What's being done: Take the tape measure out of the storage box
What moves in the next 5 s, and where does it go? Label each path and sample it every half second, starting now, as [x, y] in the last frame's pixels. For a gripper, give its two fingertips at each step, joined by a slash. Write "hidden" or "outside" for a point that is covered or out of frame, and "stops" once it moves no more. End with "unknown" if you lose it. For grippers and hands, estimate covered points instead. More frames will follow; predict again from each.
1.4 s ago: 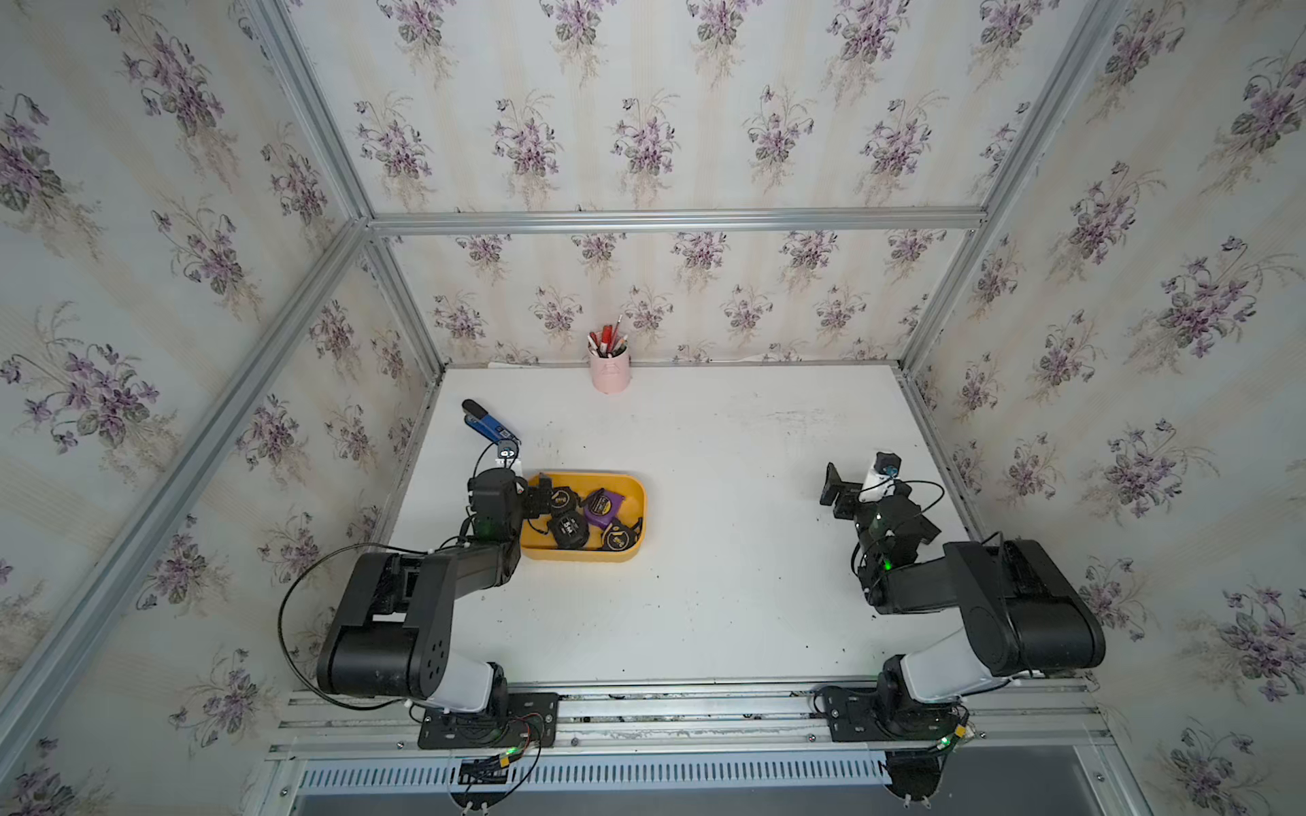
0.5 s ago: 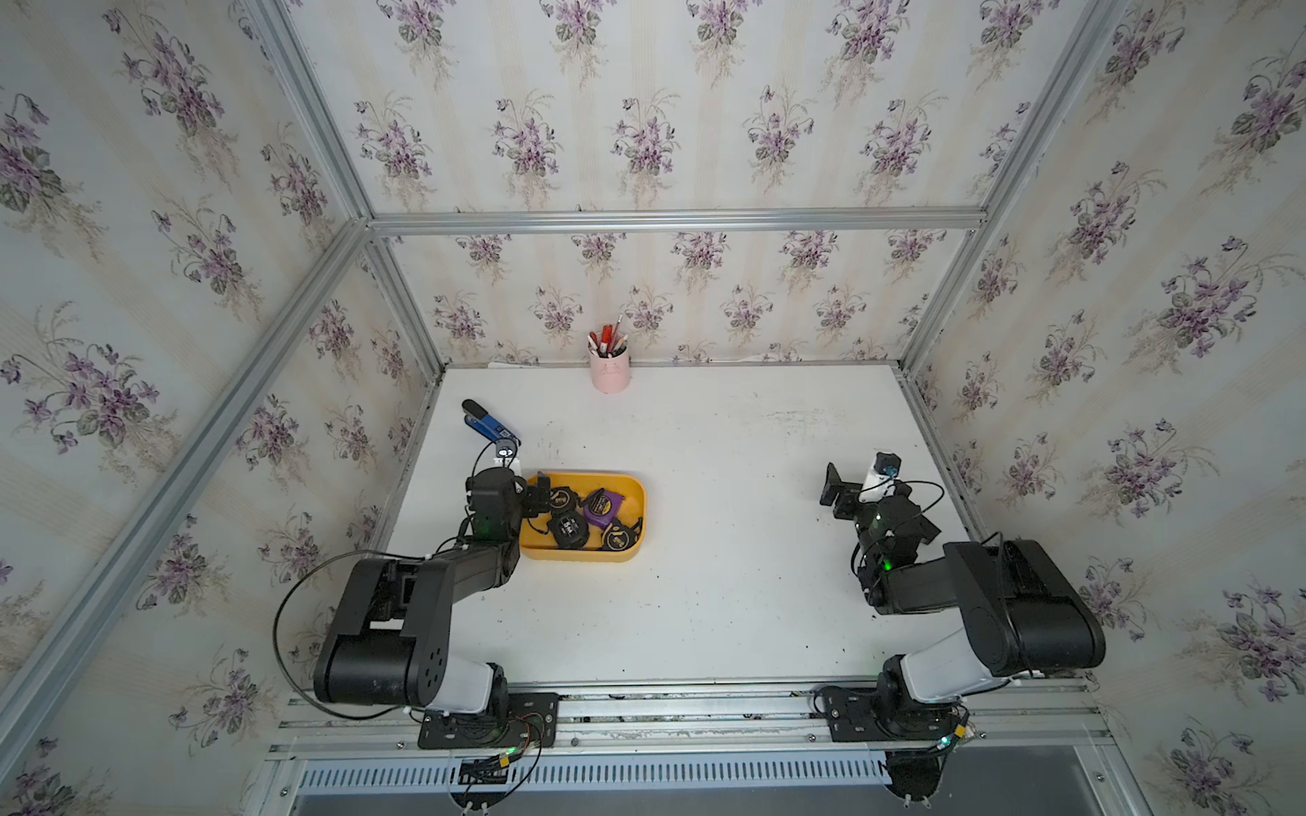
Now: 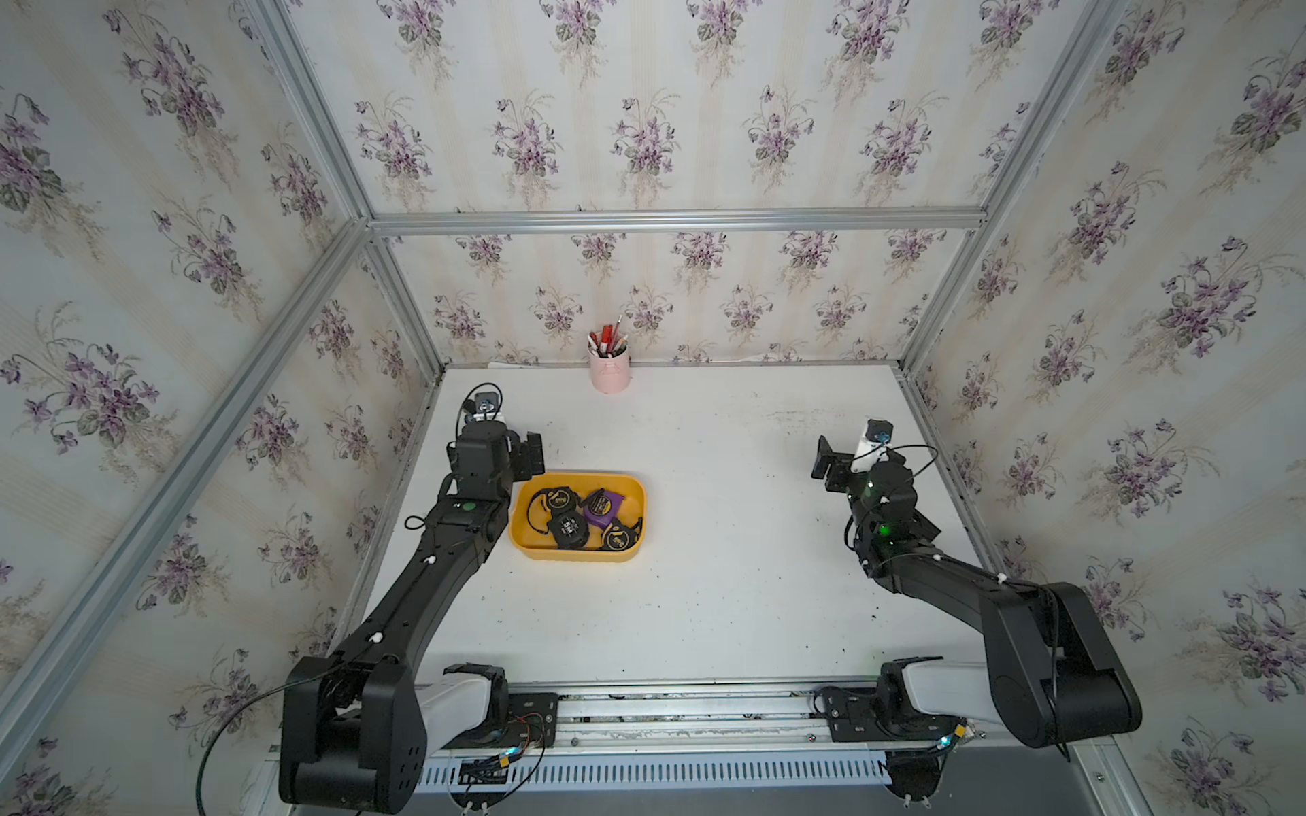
large black tape measure: [569, 530] [569, 530] [569, 530] [569, 530] [569, 530] [567, 526] [561, 515] [561, 496] [584, 457] [612, 434] [631, 432]
robot's left gripper: [474, 441]/[530, 436] [493, 482]/[548, 464] [535, 543]/[588, 523] [540, 530]/[592, 514] [538, 536]/[588, 523] [544, 542]/[592, 529] [551, 536]/[583, 526] [551, 504]/[584, 489] [584, 463]/[612, 440] [612, 441]/[635, 414] [628, 448]/[651, 419]
robot's right gripper: [821, 438]/[874, 443] [740, 440]/[790, 435] [729, 471]/[780, 468] [729, 479]/[779, 476] [729, 479]/[780, 478] [729, 479]/[779, 478] [730, 480]/[779, 479] [722, 471]/[767, 470] [691, 459]/[719, 460] [654, 451]/[675, 451] [639, 442]/[660, 440]

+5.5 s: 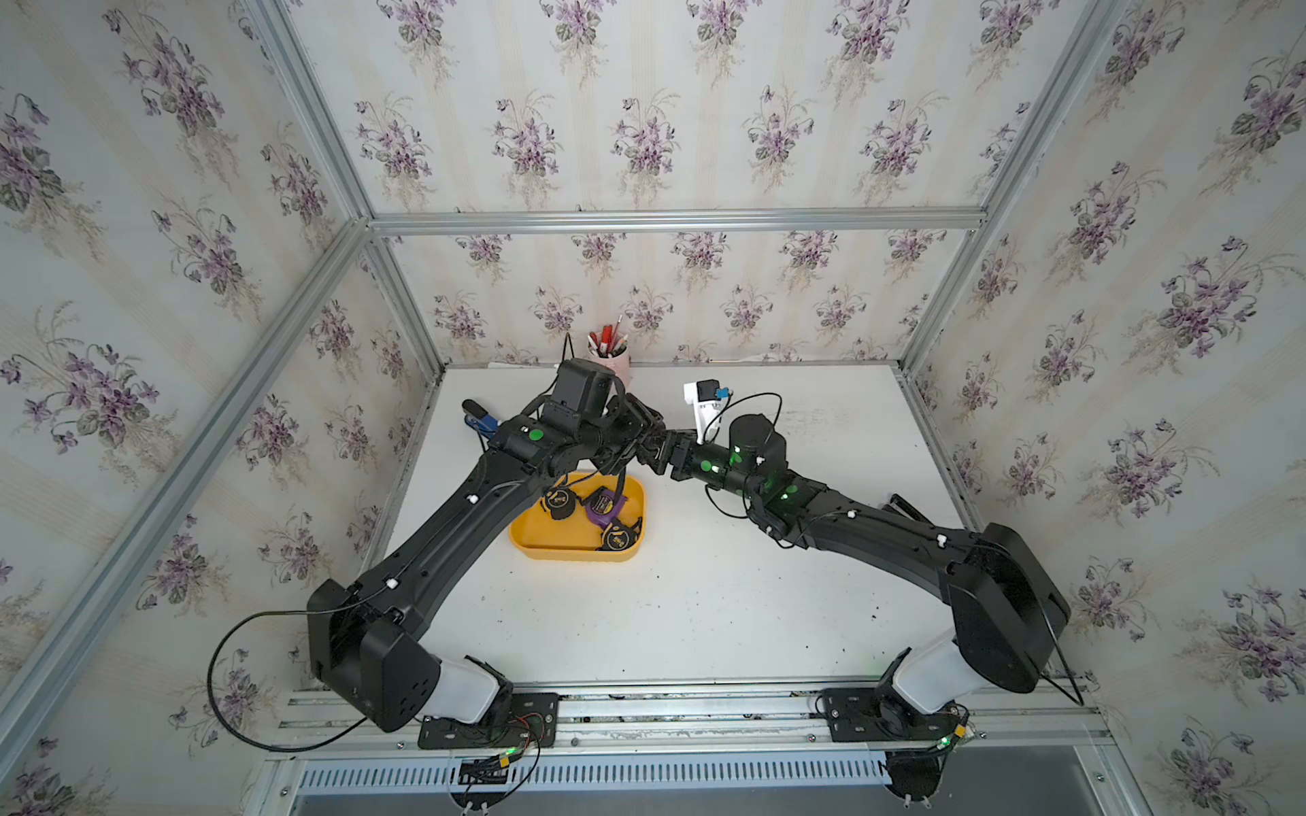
large black tape measure: [645, 435] [653, 437] [661, 439] [771, 449] [763, 477] [749, 481] stops
robot's left gripper: [638, 446]/[660, 417] [638, 448]/[660, 419] [631, 449]/[663, 412] [603, 465]/[644, 433] [584, 503]/[631, 480] [577, 518]/[625, 498] [576, 519]/[624, 500] [575, 520]/[623, 500] [583, 523]/[630, 504] [588, 538]/[634, 517] [589, 545]/[635, 521]
robot's right gripper: [629, 437]/[649, 436] [633, 438]/[644, 436] [653, 441]/[667, 440] [756, 444]/[771, 453] [753, 474]/[767, 485] [739, 479]/[751, 491] [740, 488]/[758, 506] [750, 486]/[783, 515] [773, 480]/[811, 510] stops

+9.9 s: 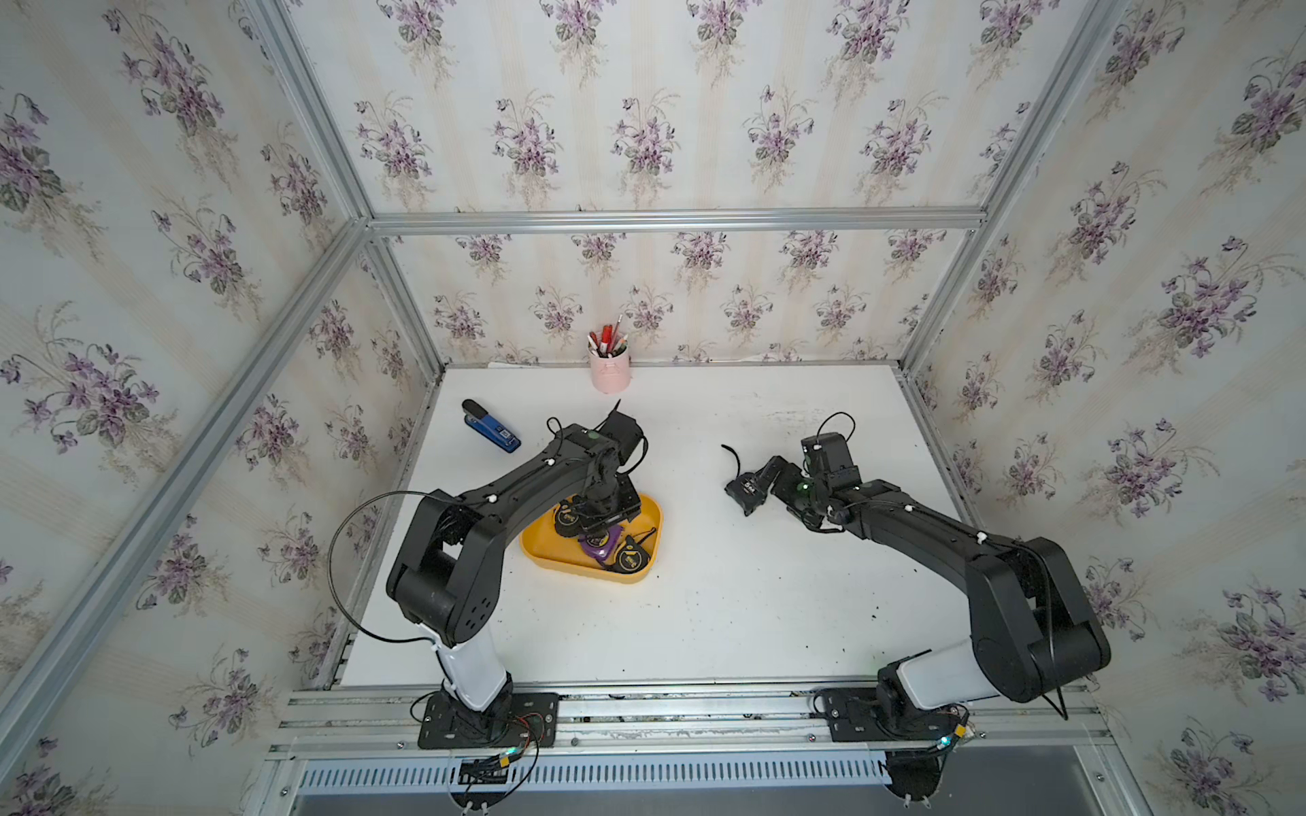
black and yellow tape measure: [631, 557] [631, 557] [631, 557] [631, 557] [632, 557] [633, 558] [635, 563] [634, 561] [625, 547] [615, 523] [621, 493]
robot's left gripper: [606, 531]/[629, 520] [589, 549]/[629, 531] [590, 546]/[631, 526] [595, 555]/[639, 535] [611, 557]/[655, 537] [610, 571]/[653, 552] [622, 566]/[646, 554] [622, 550]/[641, 541] [615, 533]/[634, 524] [599, 515]/[617, 505] [602, 481]/[621, 468]
robot's right gripper: [755, 476]/[791, 504] [755, 476]/[790, 504] [753, 476]/[788, 503] [753, 476]/[788, 503] [752, 473]/[787, 501] [752, 474]/[787, 501] [752, 475]/[787, 502] [751, 473]/[786, 500] [750, 474]/[784, 502] [717, 471]/[750, 489] [666, 484]/[689, 485]

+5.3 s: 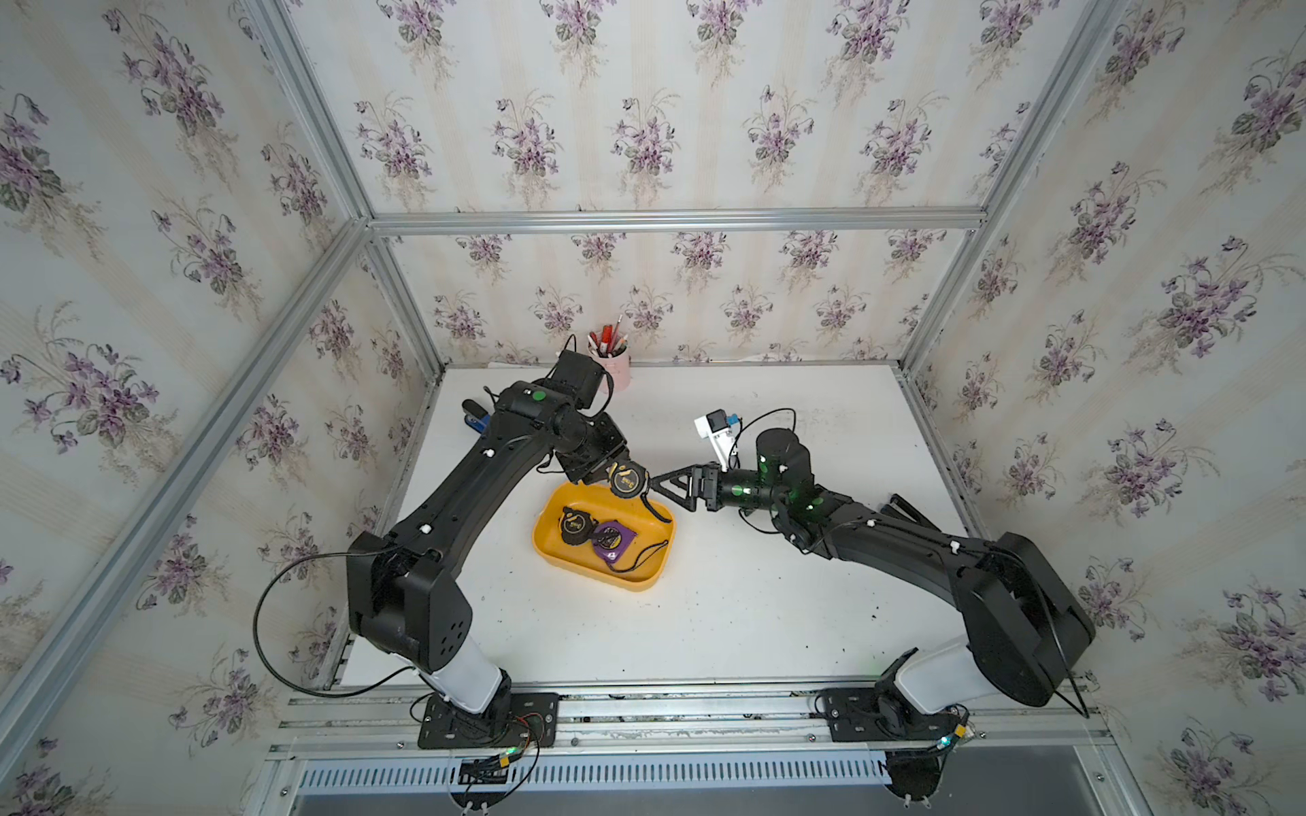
black and yellow tape measure: [626, 479] [633, 475] [633, 475] [631, 475] [661, 481] [737, 526] [759, 545] [755, 534] [761, 532] [769, 538] [773, 541]
robot's left gripper: [610, 472]/[628, 458] [617, 468]/[634, 452] [617, 470]/[634, 453] [614, 473]/[640, 447] [604, 489]/[644, 453] [595, 534]/[639, 502] [598, 545]/[643, 516] stops
robot's right gripper: [651, 484]/[669, 479] [637, 474]/[654, 467] [630, 475]/[644, 469] [626, 477]/[633, 474] [654, 482]/[664, 480] [729, 525]/[743, 530] [752, 542]/[766, 550] [749, 531]/[762, 540] [744, 526]/[771, 542] [758, 524]/[799, 547] [766, 513]/[809, 536]

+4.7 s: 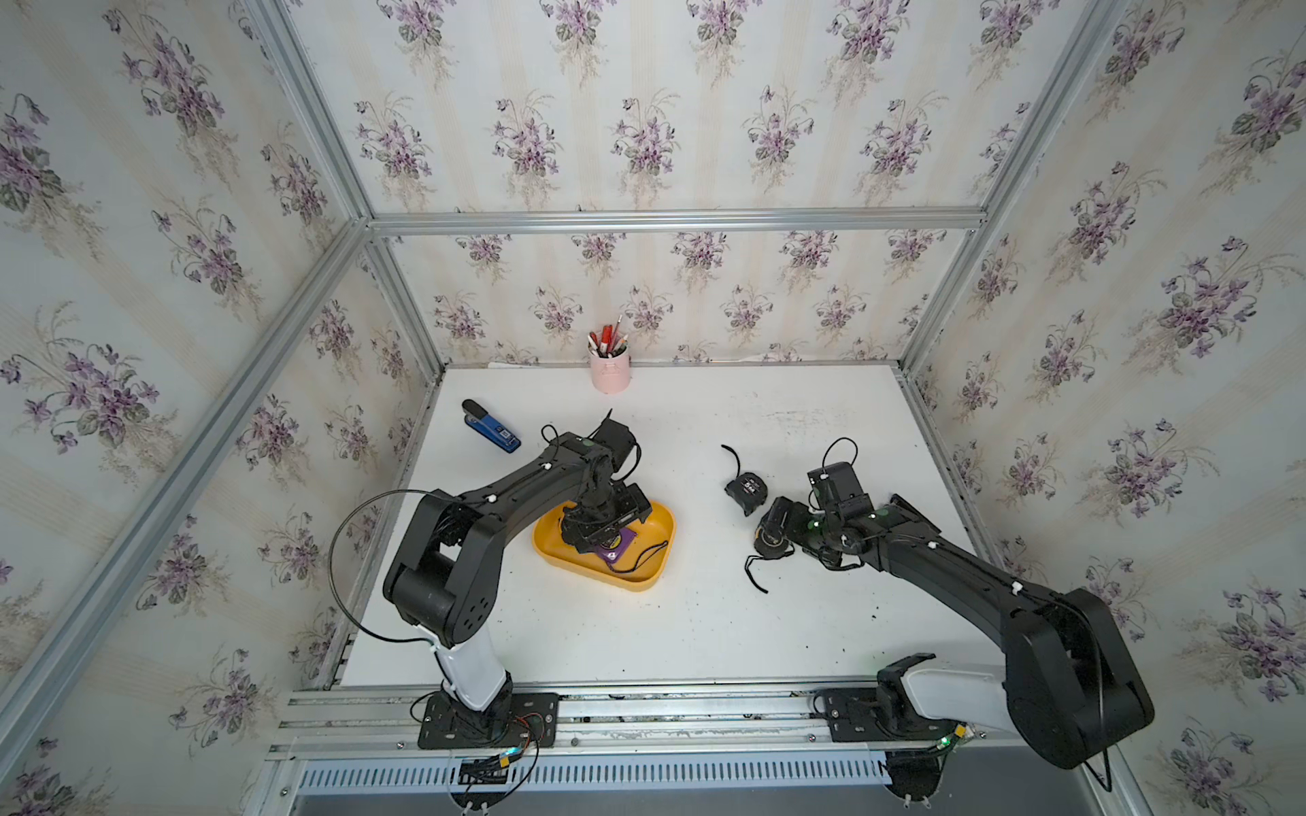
purple tape measure: [612, 541] [617, 538] [618, 537] [617, 537] [624, 519] [635, 490] [644, 476] [653, 473] [659, 472] [663, 470] [700, 494]
robot's left gripper: [597, 549]/[641, 521] [596, 549]/[640, 523] [595, 556]/[638, 530] [598, 553]/[639, 529] [609, 540]/[639, 522] [623, 503]/[653, 482] [634, 487]/[663, 463] [649, 481]/[675, 453] [655, 483]/[679, 455] [650, 485]/[685, 444] [620, 503]/[658, 465]
robot's right gripper: [763, 522]/[806, 544] [767, 511]/[810, 533] [760, 508]/[802, 530] [756, 509]/[796, 530] [755, 508]/[794, 528] [721, 500]/[754, 514] [672, 489]/[699, 491] [654, 477]/[676, 475] [653, 470]/[665, 469] [658, 470]/[668, 470] [696, 490]/[707, 491]

